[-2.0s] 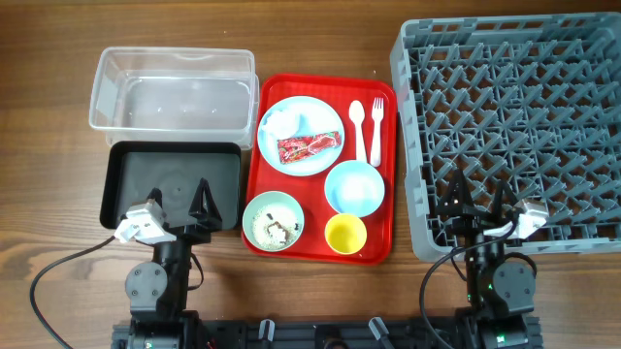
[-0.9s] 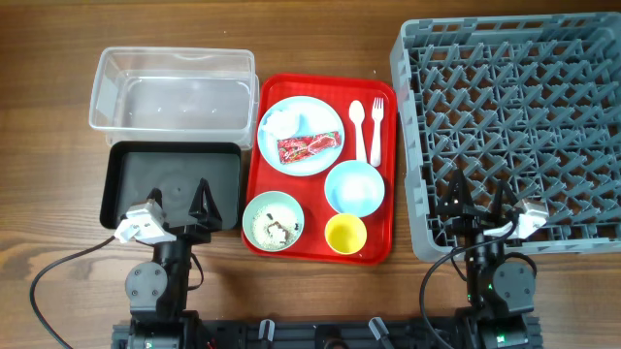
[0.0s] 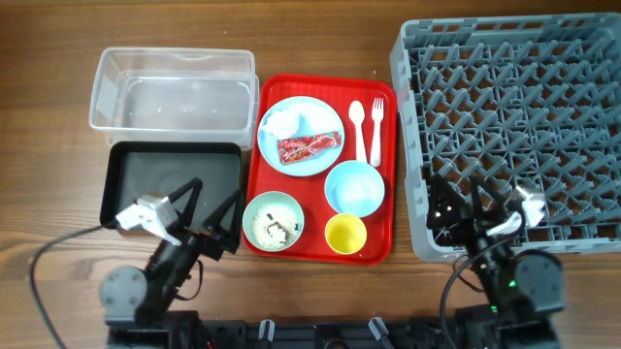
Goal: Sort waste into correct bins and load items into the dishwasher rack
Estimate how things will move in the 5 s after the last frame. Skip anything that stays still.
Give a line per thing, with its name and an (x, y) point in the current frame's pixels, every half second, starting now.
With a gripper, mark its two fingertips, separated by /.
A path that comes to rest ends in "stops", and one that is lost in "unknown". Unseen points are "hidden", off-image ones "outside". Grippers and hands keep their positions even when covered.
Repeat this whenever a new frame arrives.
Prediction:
yellow cup: (345, 234) (345, 234) (345, 234) (335, 240) (325, 164) (321, 164) (383, 173) (445, 181) (451, 195) (448, 201) (448, 201)
robot's left gripper: (199, 179)/(238, 192) (208, 162)/(249, 151) (293, 209)/(327, 217) (320, 240)/(320, 240) (314, 168)/(314, 168) (318, 169)/(318, 169) (312, 164)/(322, 160) (304, 158)/(323, 153) (293, 181)/(326, 174) (286, 214)/(314, 214) (298, 224)/(298, 224)
robot's right gripper: (435, 177)/(472, 178) (414, 155)/(463, 161) (408, 155)/(452, 162) (407, 156)/(451, 163) (368, 152)/(392, 139) (323, 188)/(325, 153) (371, 166)/(384, 144) (451, 190)/(483, 200) (436, 181)/(481, 195) (433, 150)/(476, 153) (427, 152)/(469, 156)

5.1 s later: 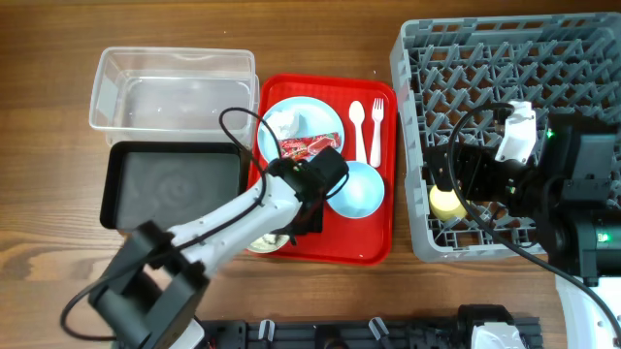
green bowl: (266, 223) (217, 184) (219, 175) (215, 171) (225, 173) (249, 188) (273, 202) (287, 210) stops
crumpled white napkin: (281, 123) (281, 123) (281, 123) (281, 123) (281, 123) (281, 123) (281, 123) (281, 123) hidden hidden (135, 109)
rice and food scraps: (267, 229) (212, 189) (202, 195) (200, 201) (200, 199) (199, 197) stops
robot's left gripper: (294, 227)/(294, 227) (242, 167)/(242, 167) (225, 155)/(225, 154) (211, 150)/(211, 150) (214, 155)/(214, 155) (273, 192)/(273, 192) (307, 210)/(309, 210) (278, 162)/(323, 159) (286, 129)/(298, 130) (185, 82)/(220, 73) (287, 110)/(324, 128)
robot's right gripper: (427, 152)/(469, 156) (426, 152)/(468, 156) (426, 153)/(468, 157) (426, 152)/(468, 157) (426, 155)/(468, 159) (426, 155)/(468, 159) (426, 155)/(468, 159) (425, 154)/(469, 159) (424, 153)/(468, 159) (420, 157)/(460, 159) (426, 171)/(470, 167)

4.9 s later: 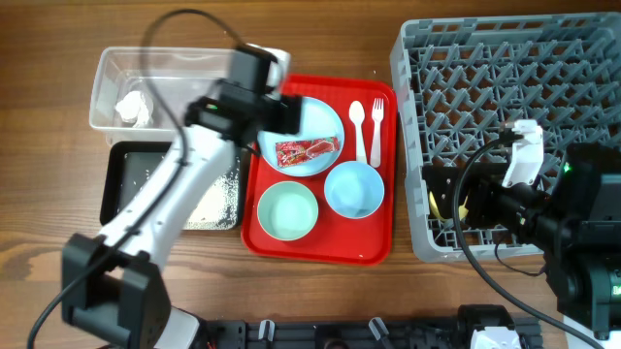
red snack wrapper: (307, 151) (307, 151) hidden (180, 104) stops
robot's left gripper: (255, 98)/(294, 106) (303, 139)/(323, 157) (311, 125)/(311, 125) (195, 79)/(233, 72) (177, 99)/(230, 92) (179, 140)/(236, 135) (146, 129)/(211, 132) (168, 171)/(222, 180) (176, 185)/(223, 187) stops
robot's right gripper: (426, 170)/(470, 166) (425, 172)/(470, 168) (425, 172)/(470, 169) (425, 172)/(470, 168) (426, 171)/(472, 165) (426, 169)/(474, 164) (416, 155)/(460, 158) (402, 140)/(442, 149) (397, 119)/(435, 126) (395, 116)/(425, 129) (320, 162)/(366, 140)

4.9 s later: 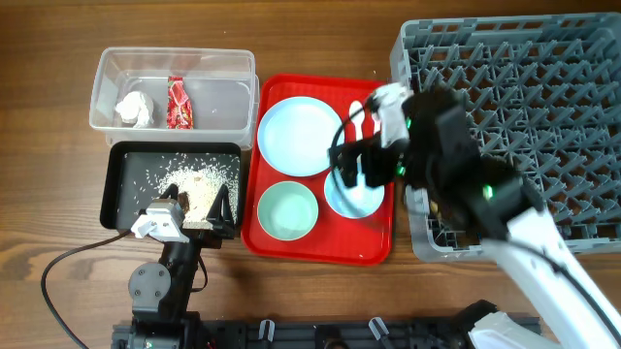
light blue bowl: (354, 189) (351, 190) (383, 173) (468, 128) (525, 106) (534, 116) (523, 117) (511, 117) (492, 125) (484, 129) (484, 129)
robot's right gripper: (330, 153)/(376, 136) (352, 169)/(387, 165) (374, 183)/(374, 183) (497, 120)/(498, 120) (570, 130)/(570, 130) (557, 121)/(558, 121) (557, 105)/(557, 104) (520, 112)/(532, 107) (401, 128)/(425, 113) (309, 208)/(330, 200) (316, 204)/(322, 202)

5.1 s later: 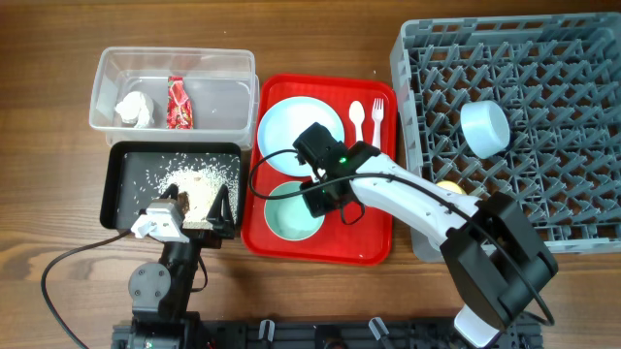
green bowl: (294, 210) (380, 134) (594, 111) (588, 118) (552, 117) (534, 125) stops
light blue plate: (301, 136) (301, 136) (301, 136) (301, 136) (301, 136) (303, 138) (309, 144) (342, 129) (462, 49) (484, 46) (466, 57)
robot's right gripper: (319, 203)/(320, 203) (424, 135)/(425, 135) (607, 122)/(608, 122) (611, 104)/(611, 104) (505, 98)/(531, 87) (325, 164)/(353, 154) (342, 152)/(346, 152) (373, 124)/(374, 124) (540, 46)/(541, 46) (505, 45)/(507, 44) (415, 70)/(444, 55)

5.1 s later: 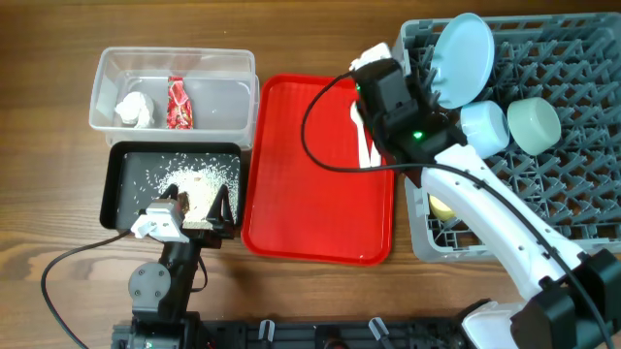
white plastic spoon: (361, 135) (361, 135) (361, 135) (366, 122) (431, 111) hidden hidden hidden hidden hidden (420, 124)
white plastic fork: (376, 132) (376, 132) (376, 132) (376, 132) (376, 132) (376, 132) (376, 132) (383, 130) (429, 109) (422, 129) (422, 129)
robot's right gripper: (374, 101)/(405, 87) (348, 125)/(369, 122) (358, 136)/(359, 136) (366, 118)/(366, 118) (430, 103)/(434, 103) (351, 126)/(376, 122) (371, 129)/(389, 130) (369, 139)/(371, 139) (428, 95)/(431, 95) (391, 103)/(430, 91) (428, 154)/(485, 149)

